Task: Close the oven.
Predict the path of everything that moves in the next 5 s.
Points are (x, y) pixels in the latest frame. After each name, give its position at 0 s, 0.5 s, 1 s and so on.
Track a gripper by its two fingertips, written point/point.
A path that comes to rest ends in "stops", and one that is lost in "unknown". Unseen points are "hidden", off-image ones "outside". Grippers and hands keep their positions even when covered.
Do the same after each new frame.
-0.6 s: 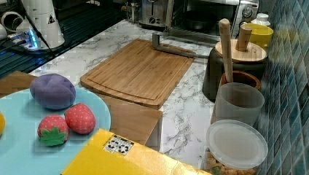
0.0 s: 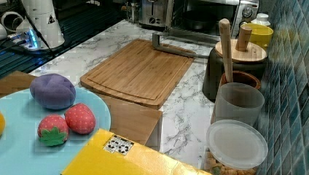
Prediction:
toaster oven door: (192, 40) (192, 40) (192, 40) (192, 40) (192, 40) (192, 40) (192, 40) (192, 40) (192, 40) (192, 37) (193, 33)
robot gripper: outside outside (181, 23)/(192, 25) (179, 31)/(190, 32) (177, 44)/(187, 44) (175, 50)/(185, 49) (174, 51)/(184, 49) (174, 51)/(183, 49) (173, 51)/(183, 48) (174, 46)/(184, 44) (175, 39)/(186, 38)

